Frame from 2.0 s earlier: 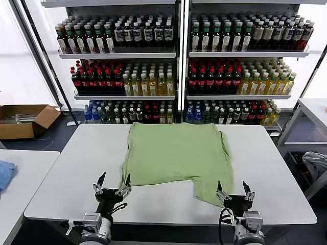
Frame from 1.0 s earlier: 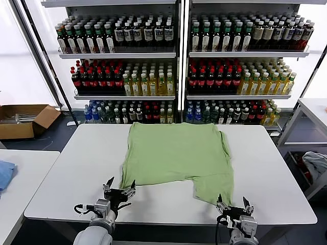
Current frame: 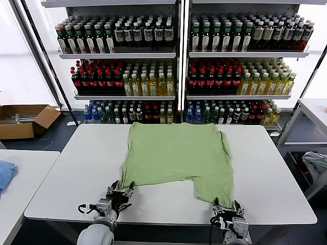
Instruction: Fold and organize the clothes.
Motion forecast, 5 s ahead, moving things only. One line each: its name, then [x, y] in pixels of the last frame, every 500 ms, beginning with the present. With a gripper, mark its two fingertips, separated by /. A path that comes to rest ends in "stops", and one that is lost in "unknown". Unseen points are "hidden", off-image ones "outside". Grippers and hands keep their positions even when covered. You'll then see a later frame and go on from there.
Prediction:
light green polo shirt: [179, 156] [179, 156] [179, 156] [178, 150] [177, 145] stops
robot's left gripper: [119, 182]/[133, 183] [127, 185]/[130, 185] [128, 176]/[129, 176] [128, 161]/[129, 161] [132, 149]/[133, 149] [132, 143]/[133, 143] [124, 145]/[136, 144] [123, 152]/[140, 151] [121, 153]/[138, 153] [120, 155]/[135, 155] [127, 159]/[132, 159]
robot's right gripper: [232, 205]/[217, 203] [224, 204]/[222, 204] [228, 187]/[227, 186] [229, 164]/[228, 164] [221, 147]/[220, 147] [217, 142]/[212, 142] [221, 144]/[206, 140] [242, 158]/[223, 154] [244, 163]/[225, 160] [236, 160]/[223, 158] [226, 164]/[224, 163]

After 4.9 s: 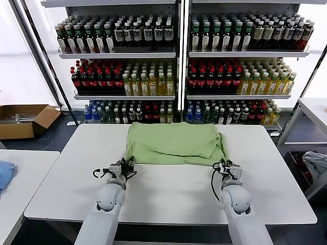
light green polo shirt: [176, 143] [179, 149] [182, 154] [184, 174] [183, 176] [183, 176] [183, 176] [183, 176] [182, 176] stops
robot's left gripper: [126, 158]/[133, 158] [128, 159]/[129, 159] [126, 166]/[127, 166] [124, 189]/[126, 189] [116, 182]/[129, 183] [115, 158]/[136, 161] [126, 143]/[143, 146] [128, 139]/[144, 142] [126, 142]/[142, 145] [127, 145]/[141, 147] [134, 148]/[139, 149]
robot's right gripper: [227, 163]/[223, 162] [229, 166]/[227, 166] [239, 181]/[237, 181] [244, 201]/[240, 200] [263, 186]/[244, 182] [247, 152]/[226, 154] [237, 135]/[219, 137] [227, 130]/[210, 131] [220, 134]/[205, 134] [218, 137]/[203, 137] [214, 140]/[208, 140]

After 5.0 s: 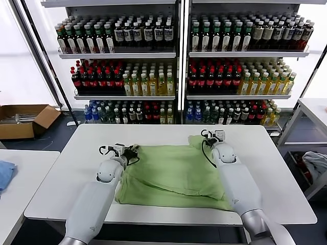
light green polo shirt: [180, 176] [179, 175] [178, 174] [178, 177] [178, 182] [180, 185] stops
robot's left gripper: [134, 148]/[139, 149] [138, 147]/[139, 147] [138, 139]/[138, 140] [136, 146]/[137, 147] [131, 157]/[132, 157] [130, 169]/[131, 169] [130, 172]/[131, 173] [130, 174]/[132, 174] [120, 170]/[132, 172] [110, 177]/[130, 178] [112, 176]/[131, 175]
robot's right gripper: [214, 140]/[208, 140] [211, 139]/[210, 139] [214, 131]/[213, 131] [221, 143]/[220, 143] [229, 158]/[227, 158] [232, 172]/[231, 172] [232, 184]/[230, 184] [234, 189]/[231, 188] [243, 181]/[225, 180] [244, 175]/[221, 173] [245, 176]/[221, 174]

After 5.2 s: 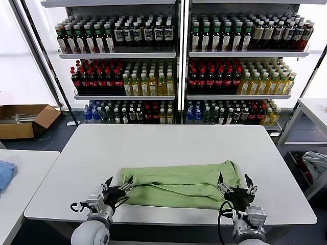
light green polo shirt: [181, 186] [181, 186] [157, 182] [132, 179] [121, 178] [129, 179] [132, 180] stops
robot's left gripper: [113, 176]/[133, 175] [117, 179]/[131, 179] [124, 179]/[127, 179] [104, 170]/[105, 170] [58, 151]/[59, 151] [103, 161]/[104, 161] [140, 167]/[141, 167] [154, 172]/[156, 172] [160, 176]/[172, 178] [163, 167]/[181, 168] [115, 160]/[134, 159]
robot's right gripper: [245, 176]/[220, 174] [243, 178]/[219, 176] [244, 177]/[220, 175] [243, 176]/[219, 174] [243, 174]/[219, 172] [247, 179]/[223, 176] [250, 183]/[225, 180] [248, 185]/[224, 182] [247, 185]/[223, 182] [243, 184]/[219, 181] [237, 178]/[214, 176]

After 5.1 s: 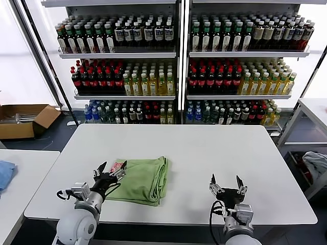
light green polo shirt: [135, 181] [135, 181] [136, 181] [136, 181] [130, 179] [104, 173] [73, 166] [97, 167] [133, 170] [147, 172] [160, 174]
robot's left gripper: [109, 161]/[128, 160] [100, 167]/[119, 166] [101, 172]/[119, 171] [111, 176]/[120, 176] [116, 176]/[118, 176] [88, 167]/[89, 167] [43, 148]/[45, 148] [102, 153]/[103, 153] [163, 166]/[165, 167] [184, 157]/[190, 159] [170, 153]/[188, 156]
robot's right gripper: [236, 178]/[213, 176] [235, 177]/[212, 175] [233, 178]/[211, 176] [234, 177]/[211, 175] [235, 176]/[212, 175] [233, 174]/[211, 172] [235, 174]/[212, 172] [244, 179]/[220, 176] [250, 188]/[225, 184] [245, 188]/[221, 185] [230, 183]/[209, 179]

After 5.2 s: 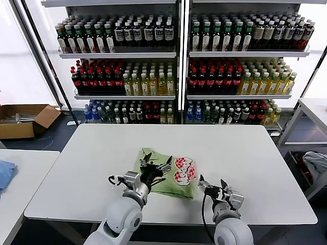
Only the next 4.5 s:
light green polo shirt: [166, 175] [165, 174] [165, 174] [176, 174] [194, 173] [198, 173] stops
robot's left gripper: [156, 153]/[175, 156] [138, 157]/[157, 159] [134, 158]/[153, 159] [130, 158]/[150, 159] [129, 159]/[148, 159] [129, 162]/[150, 162] [130, 167]/[150, 167] [129, 168]/[150, 168] [126, 170]/[146, 169] [118, 173]/[139, 172]
robot's right gripper: [221, 182]/[201, 177] [202, 184]/[186, 179] [191, 183]/[184, 181] [197, 176]/[196, 176] [226, 170]/[223, 170] [226, 171]/[211, 172] [229, 182]/[208, 180] [229, 191]/[209, 188] [225, 170]/[204, 170] [205, 151]/[185, 154]

